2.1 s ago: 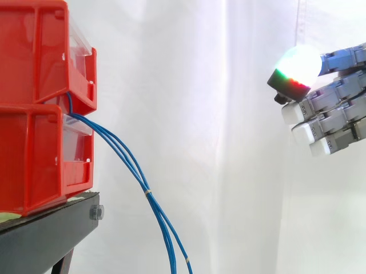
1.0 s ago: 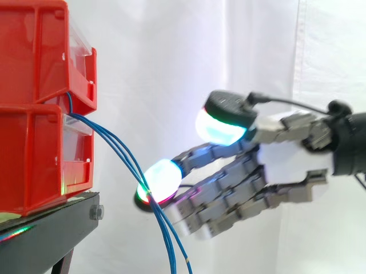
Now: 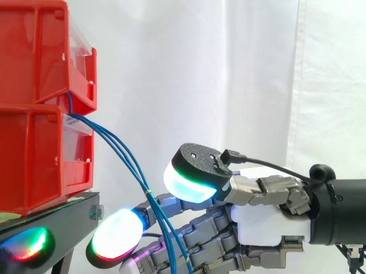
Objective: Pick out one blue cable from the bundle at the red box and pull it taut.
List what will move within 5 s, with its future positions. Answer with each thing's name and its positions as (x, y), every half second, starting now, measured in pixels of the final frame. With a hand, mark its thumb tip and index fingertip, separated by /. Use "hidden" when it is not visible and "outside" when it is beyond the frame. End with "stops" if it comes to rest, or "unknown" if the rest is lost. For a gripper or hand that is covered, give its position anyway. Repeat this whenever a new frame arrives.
bundle of blue cables: (144, 186) (144, 186) (146, 183) (150, 181) (151, 181) (148, 183) (149, 185) (149, 185) (152, 183) (158, 177) (161, 173)
robot hand: (178, 182)/(113, 239) (181, 169)/(96, 248) (180, 159)/(91, 253) (178, 157)/(99, 251) (178, 159)/(110, 242) (175, 154)/(118, 220) (179, 158)/(125, 220) (180, 169)/(131, 229) (179, 170)/(137, 221) (177, 174)/(143, 206) (177, 167)/(147, 201)

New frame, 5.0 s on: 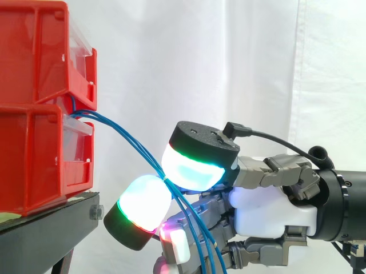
bundle of blue cables: (161, 173) (160, 173) (169, 172) (174, 163) (180, 153) (185, 145) (189, 143) (189, 142) (191, 144) stops
robot hand: (177, 167)/(147, 201) (176, 168)/(148, 202) (185, 167)/(160, 200) (188, 154)/(164, 186) (190, 141)/(167, 172) (194, 131)/(171, 159) (200, 132)/(175, 154) (195, 118)/(177, 156) (190, 126)/(179, 157) (192, 127)/(179, 158) (207, 137)/(178, 155)

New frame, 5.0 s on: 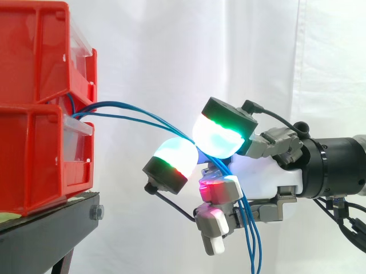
bundle of blue cables: (193, 143) (194, 147) (196, 148) (196, 149) (198, 150) (198, 150) (198, 150) (198, 150) (197, 151) (199, 148) (199, 148)
robot hand: (207, 137)/(178, 155) (209, 132)/(181, 161) (198, 132)/(185, 162) (200, 134)/(186, 163) (205, 137)/(187, 164) (206, 137)/(187, 164) (205, 135)/(186, 163) (205, 134)/(186, 163) (208, 135)/(185, 166) (214, 143)/(187, 161) (206, 129)/(186, 161)

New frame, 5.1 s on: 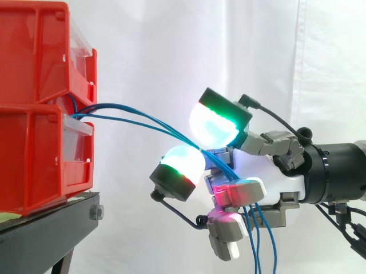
bundle of blue cables: (198, 148) (200, 149) (201, 150) (203, 150) (205, 146) (204, 147) (204, 148) (205, 148) (206, 148) (209, 141) (206, 142)
robot hand: (204, 125)/(186, 162) (205, 130)/(187, 162) (207, 135)/(189, 162) (212, 137)/(190, 162) (226, 142)/(191, 157) (216, 134)/(190, 159) (210, 134)/(191, 161) (214, 136)/(192, 160) (217, 138)/(193, 160) (231, 148)/(195, 152) (225, 138)/(192, 155)

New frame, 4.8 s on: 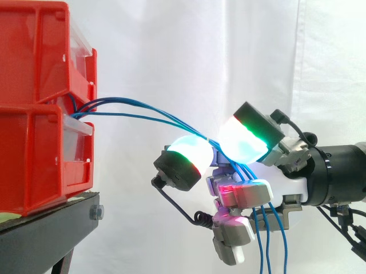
bundle of blue cables: (207, 139) (204, 147) (204, 148) (204, 150) (206, 152) (208, 153) (207, 149) (209, 155) (209, 157) (208, 156) (210, 151)
robot hand: (232, 140)/(194, 152) (214, 135)/(190, 158) (221, 139)/(189, 160) (226, 143)/(189, 162) (222, 143)/(192, 163) (220, 142)/(194, 163) (223, 136)/(190, 160) (217, 140)/(193, 164) (216, 135)/(194, 166) (219, 123)/(194, 167) (206, 134)/(196, 162)

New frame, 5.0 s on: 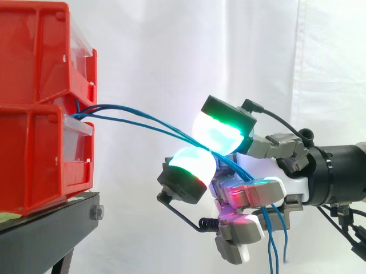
robot hand: (206, 134)/(196, 162) (209, 126)/(196, 162) (215, 133)/(199, 163) (222, 139)/(202, 164) (230, 142)/(203, 163) (232, 144)/(202, 161) (227, 141)/(199, 159) (225, 136)/(199, 160) (223, 130)/(201, 160) (228, 131)/(202, 162) (232, 131)/(204, 163)

